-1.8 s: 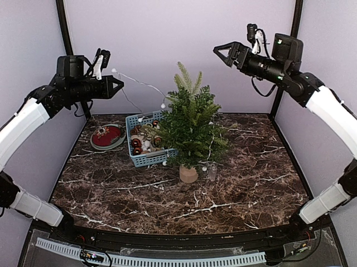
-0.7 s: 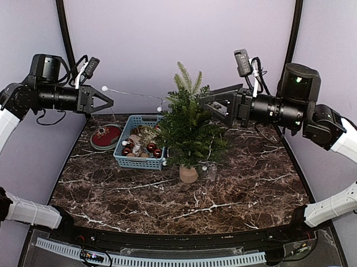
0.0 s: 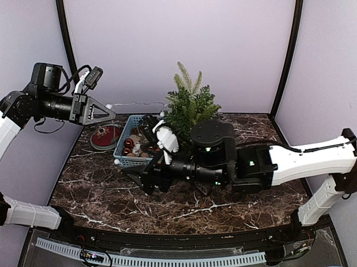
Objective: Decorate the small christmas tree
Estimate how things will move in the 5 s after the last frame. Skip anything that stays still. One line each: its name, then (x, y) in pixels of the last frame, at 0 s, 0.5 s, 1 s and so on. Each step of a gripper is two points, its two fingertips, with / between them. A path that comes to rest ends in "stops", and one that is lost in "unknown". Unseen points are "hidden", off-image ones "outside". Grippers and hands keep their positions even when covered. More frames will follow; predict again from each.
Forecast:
white ball string lights: (160, 139) (160, 140) (160, 140) (163, 148) (175, 157) (194, 152) (210, 150) (206, 143) (205, 138) (205, 129) (205, 132)
left gripper: (115, 116)/(115, 115) (114, 116)/(113, 115) (113, 116)/(112, 115) (117, 119)/(116, 117) (129, 125)/(126, 121) (145, 132)/(143, 130) (152, 135)/(151, 132) (150, 130)/(149, 127) (149, 128)/(148, 126) (148, 127)/(147, 125) (154, 123)/(154, 121)
right gripper: (121, 171)/(132, 169) (125, 172)/(134, 169) (129, 174)/(136, 169) (139, 175)/(140, 174) (172, 169)/(173, 167) (216, 141)/(217, 140) (246, 115)/(248, 113) (239, 103)/(240, 101) (227, 83)/(229, 81) (227, 69)/(228, 66) (227, 77)/(229, 75)

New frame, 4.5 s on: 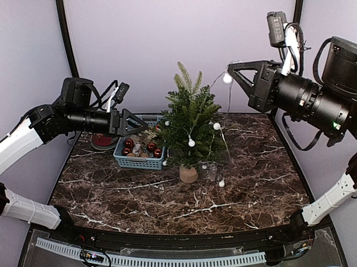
white ball string lights: (205, 129) (205, 132) (204, 136) (204, 140) (206, 149) stops
left gripper: (148, 127)/(147, 125) (155, 123)/(154, 121) (161, 119)/(160, 116) (189, 113)/(184, 106) (229, 114)/(218, 99) (232, 118)/(224, 104) (233, 123)/(226, 110) (234, 129)/(227, 117) (234, 128)/(228, 119) (234, 123)/(230, 117) (233, 118)/(231, 115)
right gripper: (227, 68)/(228, 66) (227, 77)/(229, 75) (228, 86)/(229, 84) (229, 97)/(230, 96) (232, 111)/(233, 110) (232, 114)/(232, 112) (231, 113)/(232, 111) (230, 112)/(231, 110) stops

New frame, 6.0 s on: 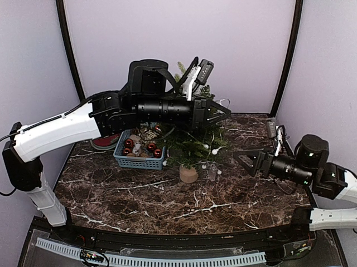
white ball string lights: (202, 145) (202, 145) (202, 145) (202, 146) (202, 145) (203, 145) (211, 143) (217, 138) (218, 126) (220, 115) (217, 115)
left gripper: (231, 113)/(230, 112) (232, 110)/(230, 109) (232, 112)/(231, 111) (232, 112)/(231, 111) (232, 111)/(231, 109) (231, 111)/(230, 110) (228, 116)/(226, 114) (222, 115)/(221, 112) (195, 87)/(194, 84) (172, 72)/(171, 70) (170, 70)/(169, 68)
right gripper: (232, 155)/(234, 152) (226, 181)/(228, 178) (221, 187)/(224, 184) (213, 186)/(218, 182) (209, 181)/(212, 178) (221, 173)/(222, 172) (250, 145)/(251, 144) (264, 92)/(265, 91) (260, 45)/(261, 44) (263, 13)/(265, 12) (251, 9)/(253, 9)

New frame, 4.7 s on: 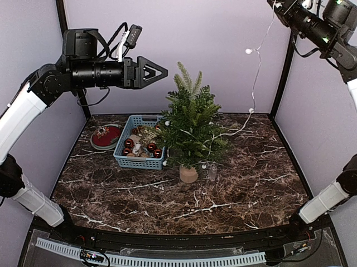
white ball string lights: (222, 111) (213, 118) (204, 124) (195, 131) stops
left gripper: (168, 73)/(167, 71) (172, 67)/(171, 65) (176, 61)/(175, 59) (181, 56)/(180, 54) (186, 58)/(184, 57) (188, 59)/(185, 58) (188, 60)/(185, 58) (188, 61)/(184, 58) (184, 55)/(181, 53) (180, 49)/(178, 47) (187, 56)/(183, 55)
right gripper: (268, 1)/(269, 0) (240, 15)/(241, 15) (212, 30)/(213, 29) (184, 45)/(185, 44) (177, 50)/(178, 49) (177, 53)/(178, 52) (178, 54)/(179, 53) (179, 56)/(180, 55) (180, 60)/(181, 58) (181, 63)/(183, 62) (182, 64)/(183, 63)

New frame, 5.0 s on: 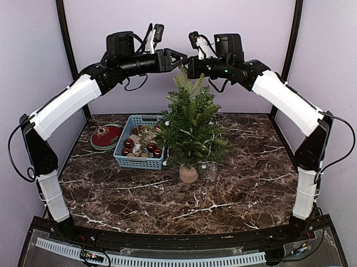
white ball string lights: (194, 133) (194, 133) (194, 132) (193, 131) (192, 130) (192, 130) (191, 130) (189, 130) (186, 128) stops
small christmas tree: (190, 127) (190, 127) (190, 126) (189, 125) (189, 125) (189, 125) (187, 124) (185, 123) (181, 121) stops
left gripper: (187, 57)/(184, 56) (189, 63)/(186, 61) (187, 58)/(186, 57) (187, 57)/(186, 56) (187, 56)/(186, 56) (187, 56)/(186, 56) (187, 56)/(186, 56) (185, 55)/(184, 55) (183, 54)/(182, 53) stops
right gripper: (182, 64)/(183, 63) (182, 64)/(183, 63) (181, 65)/(184, 62) (186, 66)/(188, 64) (191, 68)/(193, 66) (180, 80)/(184, 77) (181, 80)/(184, 78) (182, 82)/(184, 81) (189, 76)/(190, 74) (188, 66)/(191, 63) (180, 65)/(183, 63)

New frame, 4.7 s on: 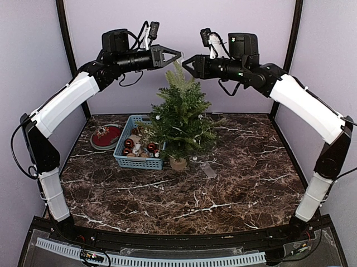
white ball string lights: (185, 127) (185, 126) (184, 126) (184, 125) (181, 122) (180, 121) stops
left gripper: (181, 55)/(181, 53) (180, 54)/(179, 53) (179, 54)/(178, 53) (177, 53)/(176, 52) (177, 52)/(176, 51) (174, 51)/(173, 49) (170, 50)/(169, 48) (170, 50)/(170, 49) (171, 51)/(170, 50) (172, 48)/(171, 47) (171, 43)/(170, 42)
right gripper: (181, 65)/(184, 63) (178, 65)/(182, 62) (176, 64)/(180, 62) (174, 61)/(176, 60) (174, 64)/(175, 63) (177, 60)/(178, 59) (175, 55)/(176, 54) (174, 56)/(175, 54) (172, 57)/(173, 56) (173, 58)/(175, 57) (178, 59)/(181, 56)

